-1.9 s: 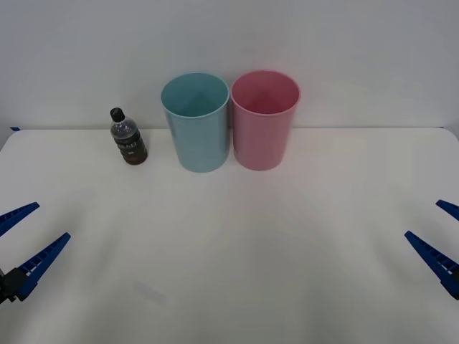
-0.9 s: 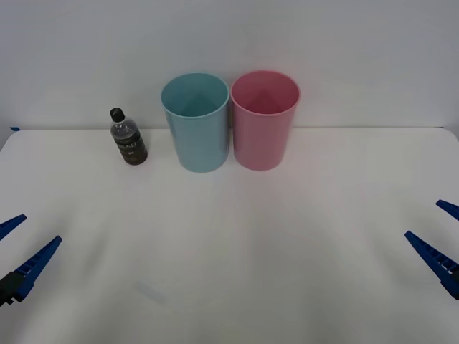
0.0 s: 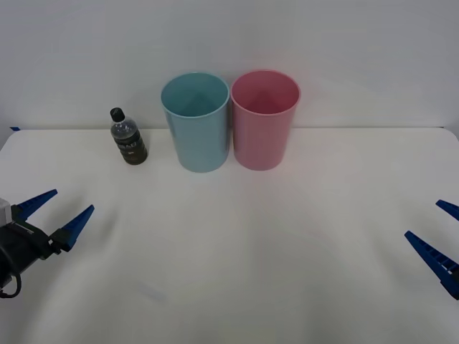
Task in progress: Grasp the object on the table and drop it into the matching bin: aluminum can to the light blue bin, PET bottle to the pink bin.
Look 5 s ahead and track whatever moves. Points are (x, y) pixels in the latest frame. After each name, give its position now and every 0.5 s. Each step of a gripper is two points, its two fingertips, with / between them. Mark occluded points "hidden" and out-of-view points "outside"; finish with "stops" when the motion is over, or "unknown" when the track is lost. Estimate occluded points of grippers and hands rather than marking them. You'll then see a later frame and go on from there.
PET bottle with black cap: (128, 139) (128, 139) (128, 139) (128, 139) (128, 139) (128, 139) (127, 138) (128, 140) (128, 137) (109, 130) (79, 110)
robot's left gripper: (90, 208)/(55, 193) (106, 189)/(72, 177) (121, 171)/(88, 163) (129, 157)/(97, 150) (135, 141)/(102, 136) (141, 132)/(108, 127) (139, 132)/(118, 129) (134, 131)/(128, 131) (136, 127)/(130, 126) (116, 121)/(109, 120) (86, 102)/(78, 101)

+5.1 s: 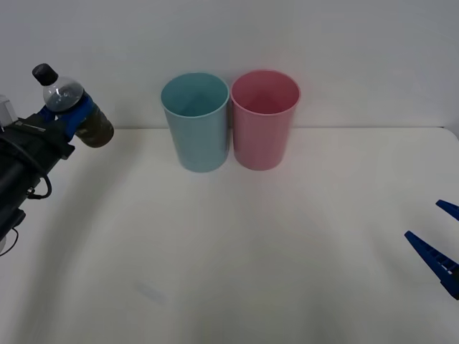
PET bottle with black cap: (75, 107) (61, 63) (124, 45) (195, 18) (235, 16) (259, 28) (275, 37) (275, 70) (271, 118) hidden hidden
robot's left gripper: (81, 97)/(74, 96) (66, 51)/(58, 50) (129, 31)/(122, 30) (204, 5)/(197, 4) (252, 3)/(245, 0) (274, 20)/(267, 17) (288, 27)/(281, 23) (302, 37)/(270, 20) (280, 27)/(243, 13) (212, 30)/(181, 21) (127, 60)/(98, 49)

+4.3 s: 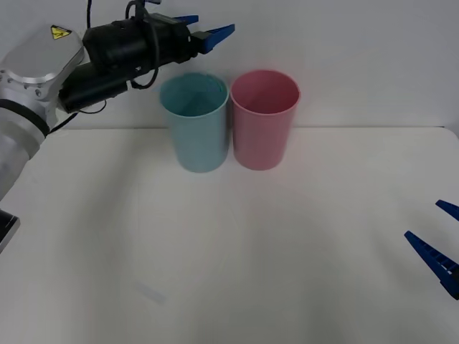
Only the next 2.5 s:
robot's left gripper: (240, 26)/(207, 16) (154, 47)/(125, 37) (87, 98)/(59, 79) (48, 158)/(20, 129) (25, 205)/outside (20, 229)/outside

